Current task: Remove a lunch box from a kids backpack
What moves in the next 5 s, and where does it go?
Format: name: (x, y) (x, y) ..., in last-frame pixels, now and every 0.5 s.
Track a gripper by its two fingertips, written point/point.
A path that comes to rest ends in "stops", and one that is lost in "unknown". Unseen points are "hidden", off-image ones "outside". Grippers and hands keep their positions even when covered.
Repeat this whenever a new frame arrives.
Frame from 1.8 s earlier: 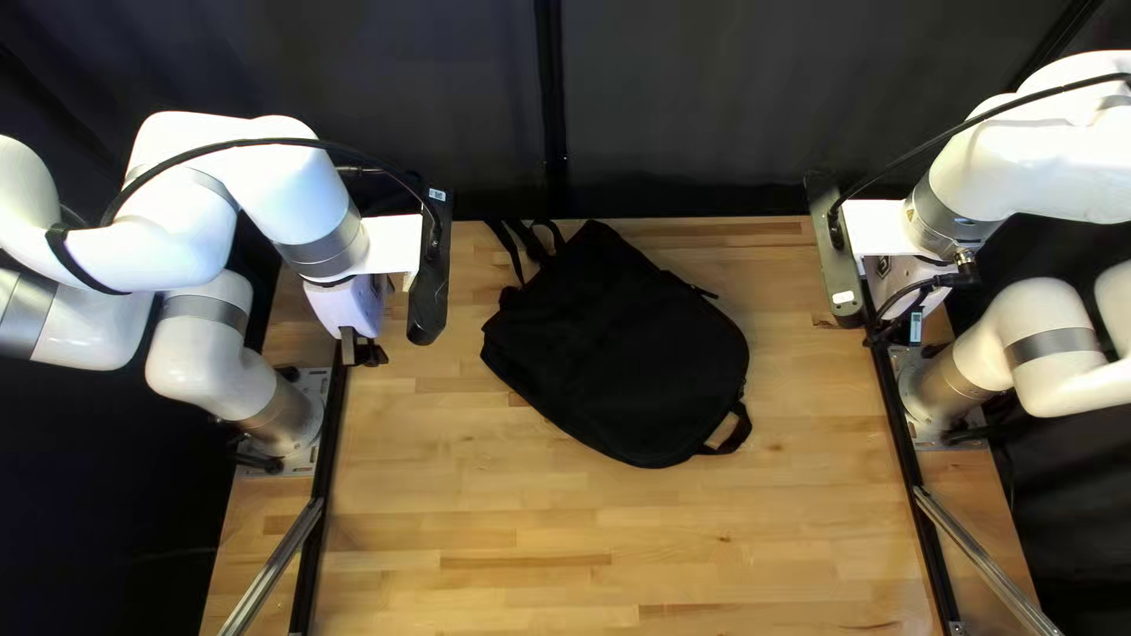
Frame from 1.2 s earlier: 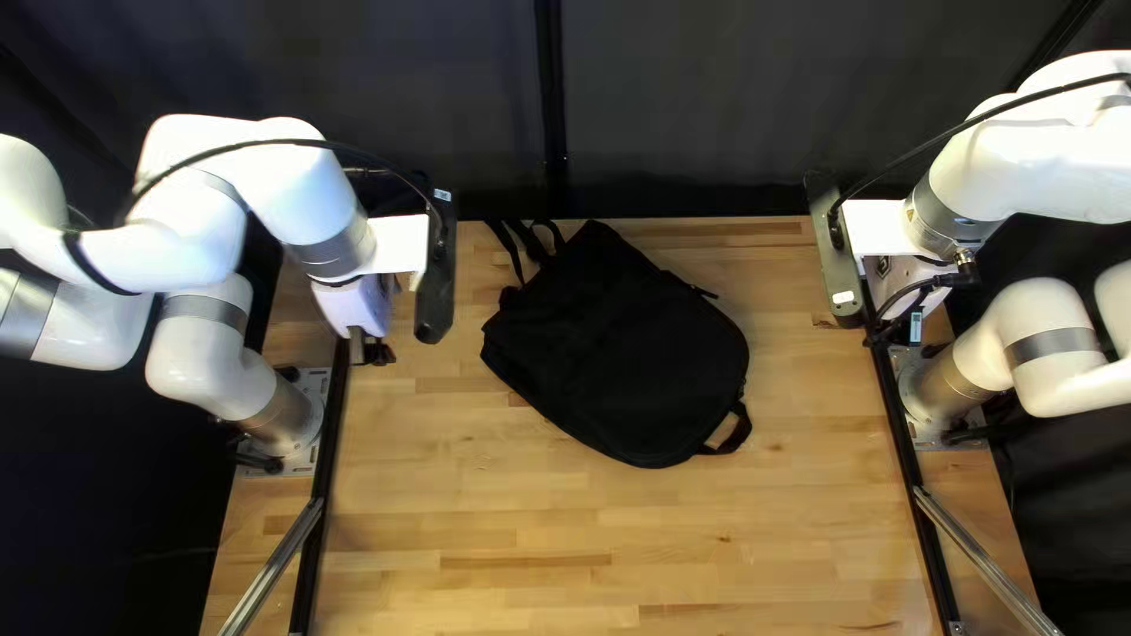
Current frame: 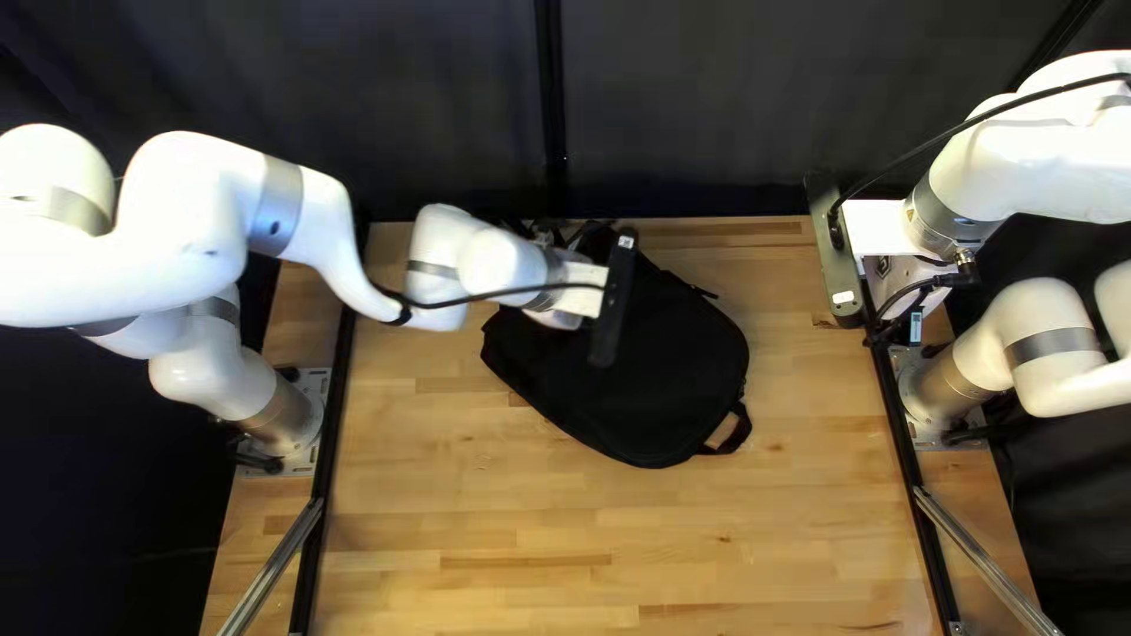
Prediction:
robot's left gripper: (593, 271)/(581, 328) (598, 278)/(612, 332) (605, 297)/(605, 297) (599, 285)/(599, 285) (587, 280)/(587, 280) (586, 279)/(586, 279) (589, 275)/(589, 275) (606, 276)/(606, 276) (604, 288)/(604, 288) stops
robot's right gripper: (875, 338)/(858, 274) (875, 338)/(858, 274) (875, 338)/(858, 274) (875, 338)/(858, 274) (817, 406)/(812, 341) (787, 446)/(794, 385) (779, 441)/(787, 382) (772, 418)/(779, 364) (785, 380)/(780, 330) (774, 367)/(770, 316) (758, 333)/(758, 333)

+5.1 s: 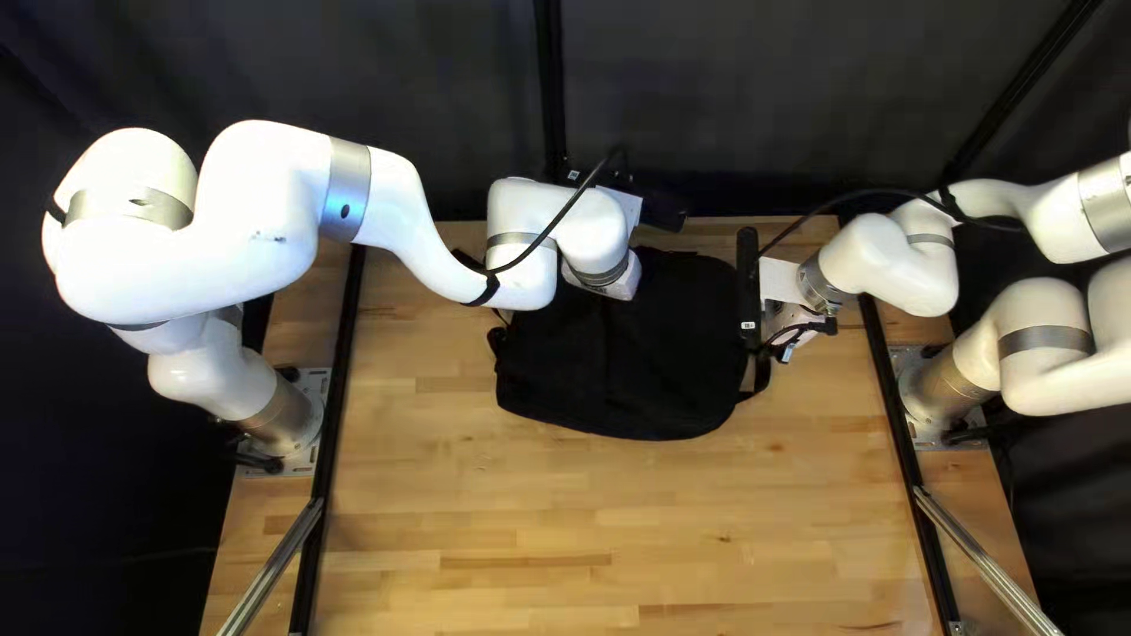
robot's left gripper: (603, 287)/(603, 287) (602, 286)/(602, 286) (602, 286)/(602, 286) (604, 284)/(604, 284) (603, 285)/(603, 285) (603, 283)/(603, 283) (605, 282)/(605, 282) (606, 287)/(606, 287) (607, 285)/(607, 285) (576, 277)/(630, 296) (566, 288)/(619, 312)
robot's right gripper: (757, 332)/(757, 332) (757, 349)/(757, 349) (771, 367)/(768, 317) (763, 348)/(762, 309) (750, 334)/(750, 334) (761, 350)/(761, 350) (753, 368)/(753, 368) (756, 378)/(756, 378) (744, 389)/(744, 389) (750, 407)/(750, 407) (751, 418)/(751, 418)

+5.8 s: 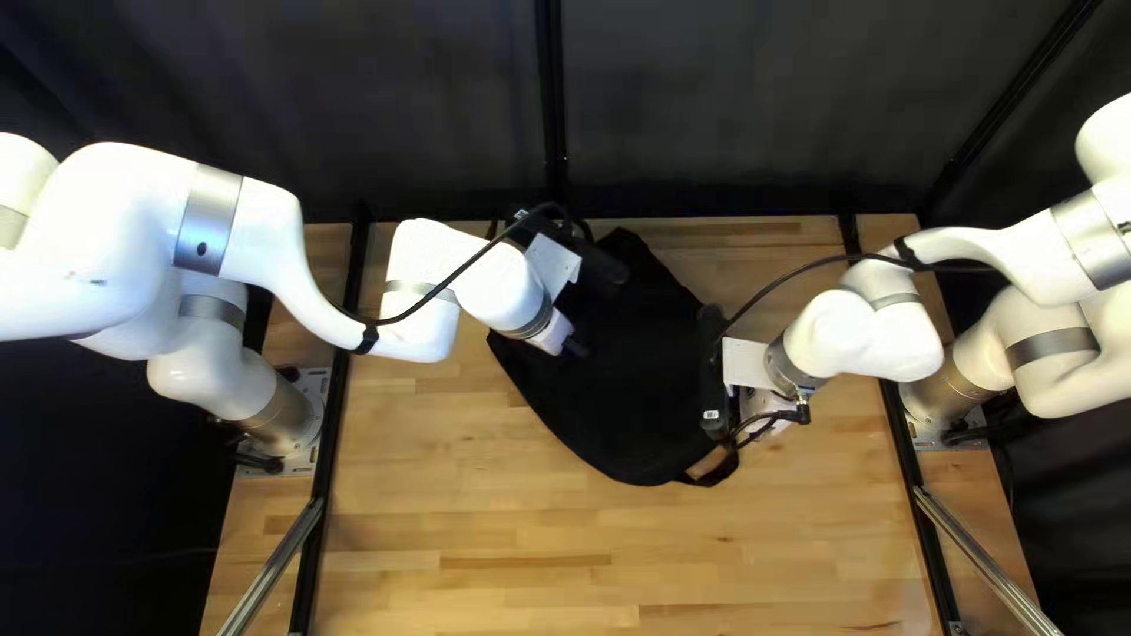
black backpack: (611, 355) (591, 351) (574, 346) (566, 339) stops
robot's left gripper: (517, 315)/(567, 347) (471, 324)/(521, 361) (412, 356)/(461, 400) (459, 391)/(501, 439) (528, 430)/(550, 490) (615, 442)/(590, 500) (663, 440)/(622, 484) (658, 421)/(611, 453) (655, 410)/(606, 438) (630, 414)/(621, 419) (618, 427)/(618, 427)
robot's right gripper: (736, 414)/(736, 414) (696, 439)/(696, 439) (660, 414)/(659, 402) (698, 427)/(682, 370) (759, 354)/(743, 297) (754, 323)/(734, 272) (753, 325)/(732, 275) (784, 324)/(763, 271) (800, 328)/(779, 274) (809, 329)/(789, 274) (814, 328)/(794, 273)

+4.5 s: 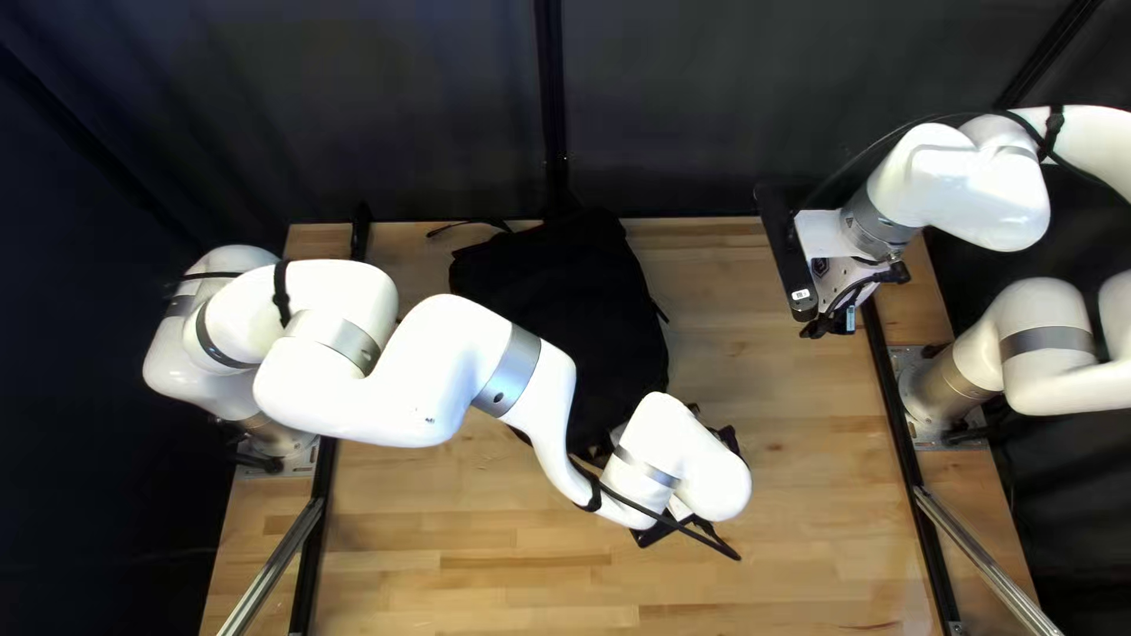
black backpack: (562, 336) (560, 336) (550, 336) (540, 338) stops
robot's left gripper: (634, 413)/(618, 421) (619, 426)/(619, 426) (583, 424)/(583, 424) (553, 442)/(553, 442) (556, 447)/(556, 447) (553, 440)/(553, 440) stops
robot's right gripper: (809, 329)/(789, 274) (814, 328)/(794, 273) (810, 326)/(790, 270) (747, 307)/(714, 260) (722, 304)/(686, 261) (697, 315)/(655, 277) (662, 331)/(619, 294) (661, 331)/(618, 295) (667, 334)/(624, 298) (644, 342)/(600, 312) (642, 350)/(600, 327)

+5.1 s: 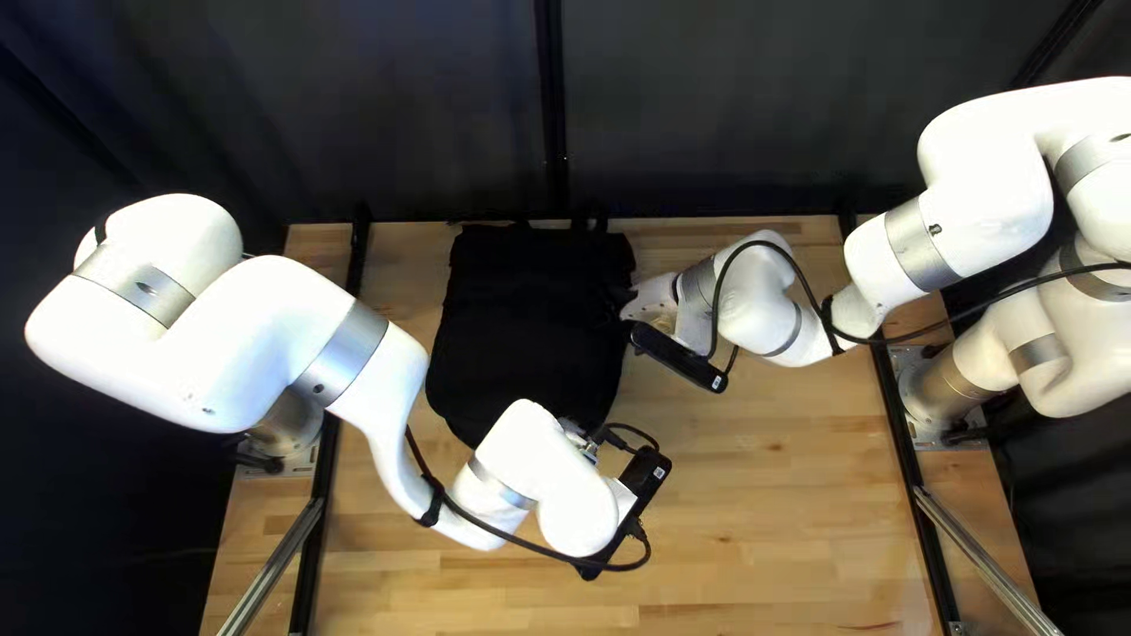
black backpack: (532, 339) (530, 339) (528, 339) (528, 339) (527, 339) (525, 339) (540, 335) (556, 332) (572, 330) (585, 329) (593, 329)
robot's left gripper: (546, 442)/(546, 442) (546, 441)/(546, 441) (548, 438)/(548, 438) (547, 439)/(547, 439) (545, 439)/(545, 439) (544, 439)/(544, 439) (540, 434)/(540, 434) (539, 427)/(539, 427) (543, 423)/(543, 423) (529, 413)/(529, 413) (517, 400)/(517, 400)
robot's right gripper: (642, 350)/(600, 327) (616, 342)/(616, 342) (642, 350)/(600, 327) (642, 350)/(600, 327) (631, 350)/(589, 326) (601, 342)/(601, 342) (615, 345)/(615, 345) (638, 349)/(638, 349) (644, 353)/(644, 353) (652, 354)/(652, 354) (657, 352)/(657, 352)

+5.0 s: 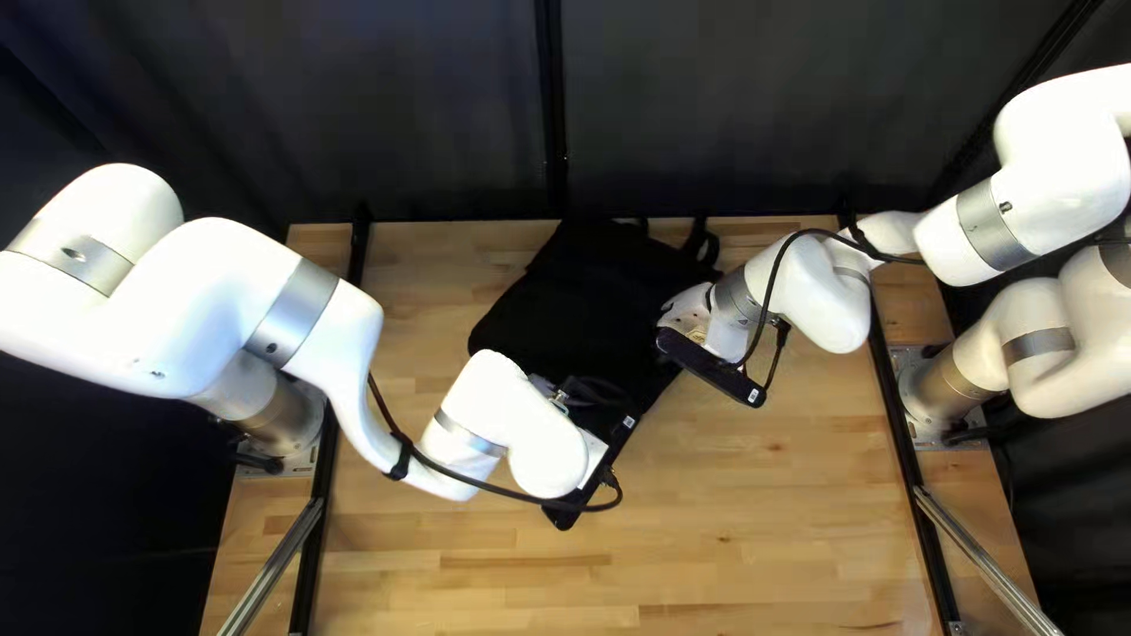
black backpack: (592, 329) (599, 329) (601, 329) (604, 325) (608, 320) (613, 317) (623, 330) (631, 341) stops
robot's left gripper: (518, 402)/(518, 402) (500, 381)/(500, 381) (487, 366)/(487, 366) (471, 345)/(471, 345) (472, 319)/(472, 319) (475, 304)/(474, 306) (472, 273)/(451, 327) (453, 290)/(439, 350) (432, 295)/(419, 363) (392, 319)/(375, 394) (388, 322)/(374, 398)
robot's right gripper: (657, 352)/(657, 352) (660, 355)/(660, 355) (662, 355)/(662, 355) (662, 356)/(662, 356) (663, 355)/(663, 355) (664, 355)/(664, 355) (675, 357)/(675, 357) (732, 384)/(684, 359) (706, 359)/(655, 328) (696, 342)/(647, 305) (642, 366)/(605, 317)

